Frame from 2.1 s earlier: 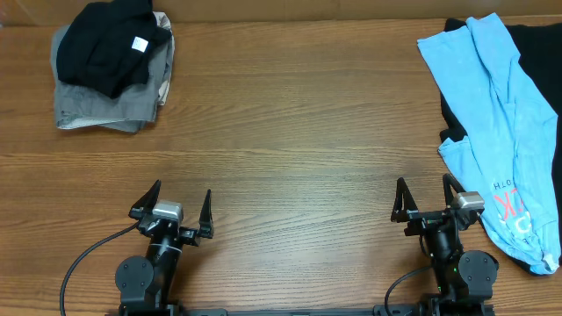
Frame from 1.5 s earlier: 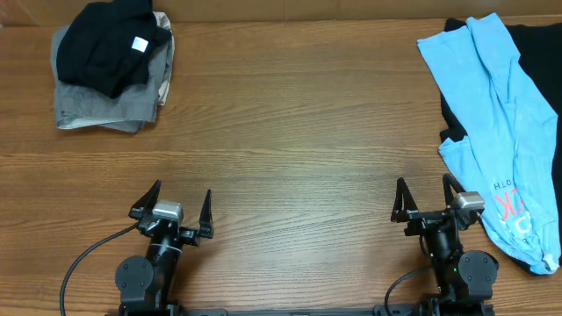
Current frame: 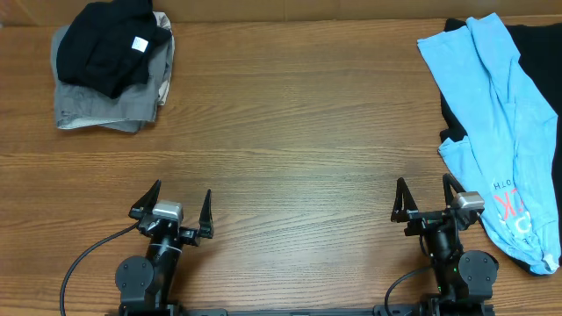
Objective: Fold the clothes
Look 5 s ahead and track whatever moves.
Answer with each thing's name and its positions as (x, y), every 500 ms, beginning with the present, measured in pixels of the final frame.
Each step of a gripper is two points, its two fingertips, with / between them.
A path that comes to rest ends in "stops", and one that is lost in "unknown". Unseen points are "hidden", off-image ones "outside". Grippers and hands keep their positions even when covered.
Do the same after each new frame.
robot's left gripper: (161, 182)/(208, 191) (161, 182)/(208, 190) (159, 182)/(206, 190) (158, 180)/(206, 188) (154, 170)/(205, 181) (163, 119)/(210, 129) (176, 110)/(217, 117) (187, 107)/(224, 114) (197, 90)/(235, 101) (196, 90)/(234, 100) (192, 90)/(231, 100)
robot's right gripper: (399, 179)/(442, 175) (399, 179)/(442, 175) (399, 179)/(442, 175) (401, 178)/(445, 173) (410, 177)/(459, 167) (420, 148)/(471, 147) (396, 132)/(438, 142) (494, 136)/(522, 171) (505, 153)/(539, 178) (508, 171)/(541, 191) (519, 184)/(547, 204)

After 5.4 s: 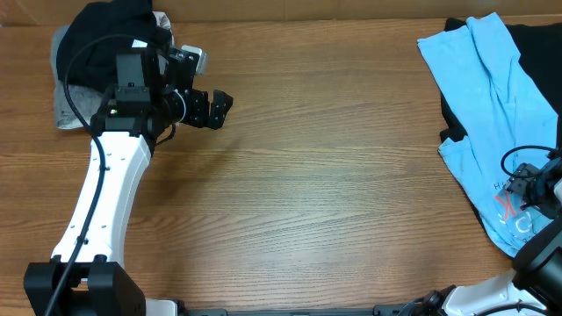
light blue t-shirt: (501, 136) (498, 131) (494, 126) (458, 113) (350, 106) (319, 120) stops
robot's left gripper: (192, 90)/(231, 100) (189, 89)/(229, 99) (188, 74)/(227, 84) (152, 47)/(194, 50) (115, 57)/(160, 54) (130, 58)/(174, 60) (166, 62)/(210, 71) (176, 76)/(217, 83) (181, 77)/(222, 85) stops
robot's right gripper: (514, 186)/(541, 203) (524, 195)/(525, 195) (542, 130)/(542, 130) (394, 89)/(394, 89) (232, 162)/(244, 153) (271, 147)/(313, 138) (368, 144)/(406, 156) (392, 144)/(413, 153) (398, 141)/(410, 145) (405, 142)/(413, 145) (411, 154)/(411, 154)

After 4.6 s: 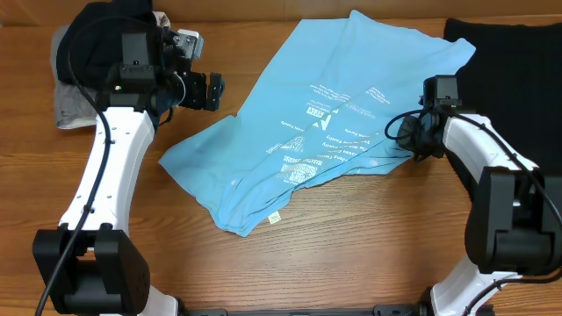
light blue t-shirt: (318, 121) (319, 122) (325, 129) (331, 137) (334, 140) (334, 140) (328, 136) (320, 127) (304, 121) stops
robot's left gripper: (181, 77)/(222, 85) (181, 77)/(222, 85) (182, 79)/(222, 87) (182, 81)/(222, 89) (184, 94)/(223, 101) (237, 161)/(237, 161) (246, 174)/(246, 174) (218, 124)/(218, 124) (175, 86)/(198, 85) (225, 81)/(261, 89) (248, 164)/(274, 171)
robot's right gripper: (407, 144)/(411, 145) (416, 164)/(416, 164) (427, 191)/(427, 191) (436, 226)/(436, 226) (414, 177)/(452, 205) (406, 154)/(446, 174) (404, 154)/(445, 173) (405, 148)/(446, 167) (406, 134)/(447, 151) (415, 101)/(456, 115) (441, 108)/(477, 130)

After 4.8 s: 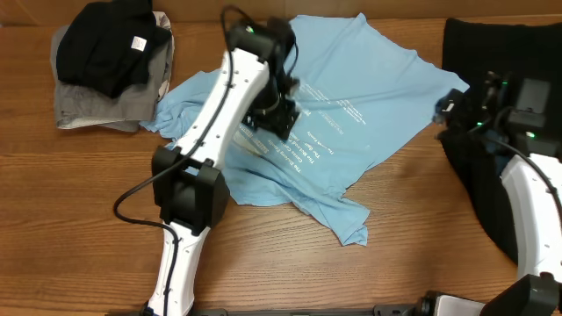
light blue t-shirt: (304, 121) (304, 121) (304, 121) (303, 124) (295, 130) (280, 137) (274, 140) (274, 140) (284, 143) (333, 156) (344, 160)
robot's left gripper: (257, 131)/(285, 141) (240, 168)/(270, 171) (249, 196)/(249, 196) (239, 208)/(241, 208) (198, 223)/(199, 223) (149, 217)/(149, 217) (99, 182)/(109, 175) (127, 122)/(151, 113) (167, 106)/(195, 101) (199, 112)/(226, 110) (202, 96)/(233, 96)
robot's right gripper: (436, 105)/(473, 126) (440, 108)/(476, 130) (440, 109)/(476, 130) (439, 109)/(475, 130) (439, 109)/(474, 131) (432, 112)/(466, 134) (431, 103)/(465, 123) (395, 115)/(419, 126) (408, 134)/(429, 149) (490, 164)/(504, 196) (463, 139)/(486, 169)

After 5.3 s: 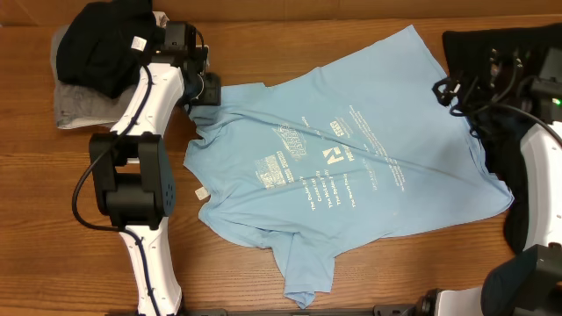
light blue t-shirt: (344, 160) (343, 158) (325, 149) (313, 143) stops
robot's left gripper: (196, 97)/(219, 96) (205, 96)/(207, 96) (196, 55)/(197, 55) (181, 30)/(214, 30) (215, 46)/(260, 53) (220, 102)/(270, 108) (241, 215)/(276, 220) (251, 267)/(278, 274) (263, 263)/(280, 270) (235, 255)/(235, 255) (231, 225)/(243, 223)
robot's right gripper: (434, 89)/(467, 108) (425, 95)/(460, 115) (423, 103)/(457, 123) (435, 94)/(473, 114) (450, 95)/(493, 117) (473, 149)/(519, 183) (471, 144)/(515, 179) (463, 143)/(506, 176) stops

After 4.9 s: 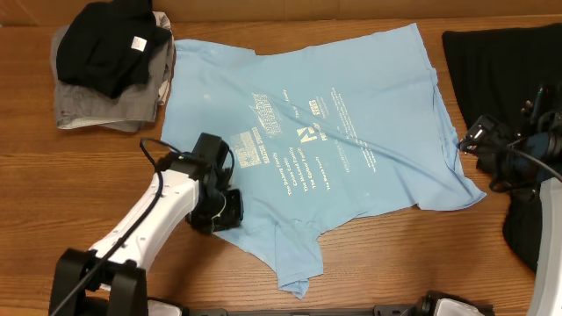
robot's left gripper: (231, 231)/(236, 230) (236, 238)/(237, 238) (202, 214)/(202, 214) (169, 191)/(178, 186) (204, 205)/(225, 202) (236, 260)/(276, 270) (232, 285)/(266, 284) (243, 279)/(243, 279) (234, 228)/(234, 228) (233, 228)/(233, 228) (236, 222)/(236, 222)
robot's right gripper: (462, 143)/(505, 175) (461, 142)/(503, 174) (461, 140)/(503, 172) (456, 146)/(499, 177) (460, 158)/(503, 192) (451, 159)/(492, 189) (448, 160)/(490, 190) (449, 158)/(490, 188) (436, 173)/(474, 204) (421, 189)/(449, 217) (435, 200)/(458, 226)

